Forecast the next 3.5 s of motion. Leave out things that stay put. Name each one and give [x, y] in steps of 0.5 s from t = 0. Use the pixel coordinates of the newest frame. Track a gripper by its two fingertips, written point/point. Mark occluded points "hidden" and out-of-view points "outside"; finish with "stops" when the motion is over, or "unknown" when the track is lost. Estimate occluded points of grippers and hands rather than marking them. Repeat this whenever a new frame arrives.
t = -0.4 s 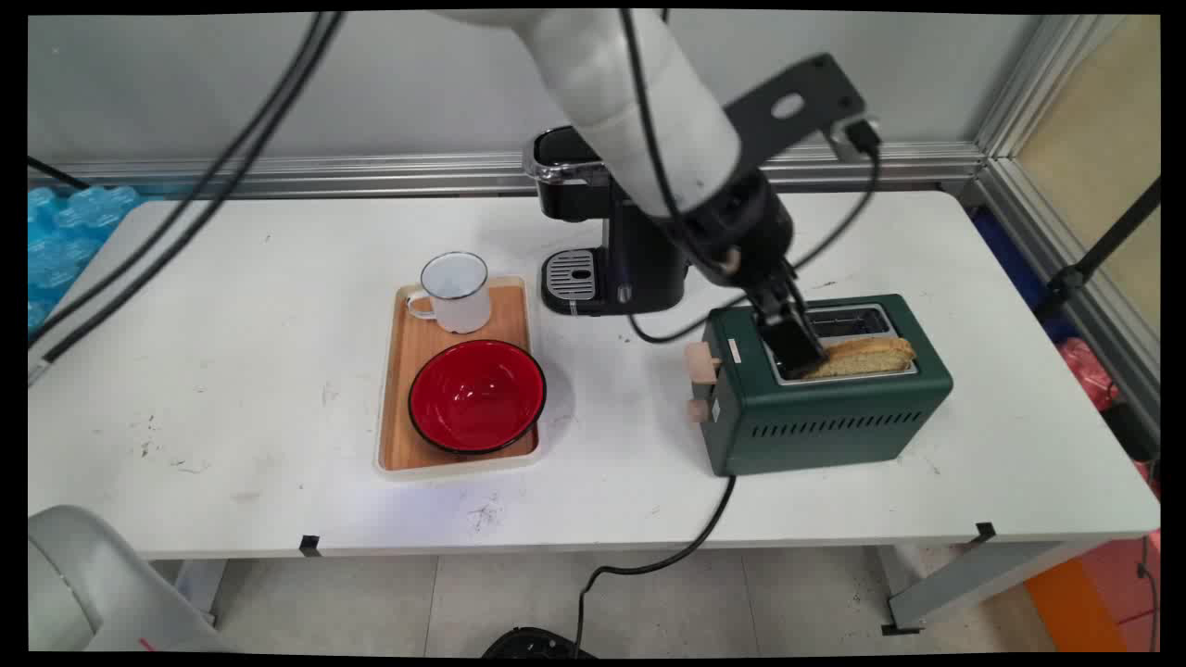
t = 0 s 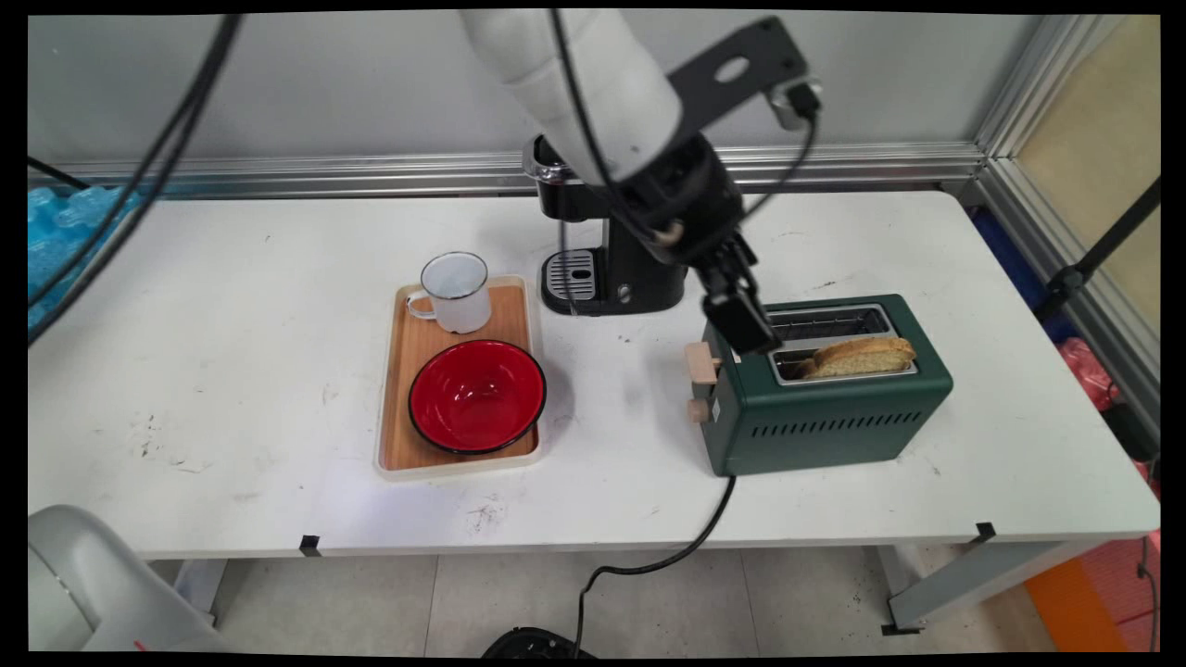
beige toaster lever: [702, 363] [702, 363] [702, 363] [702, 363] [702, 365] [702, 376] [701, 389] [700, 396]
black robot gripper: [754, 356]/[771, 345] [708, 359]/[727, 350] [662, 363]/[682, 355] [665, 368]/[683, 361] [672, 372]/[695, 360] [675, 384]/[699, 371] [678, 397]/[701, 384] [680, 404]/[702, 391]

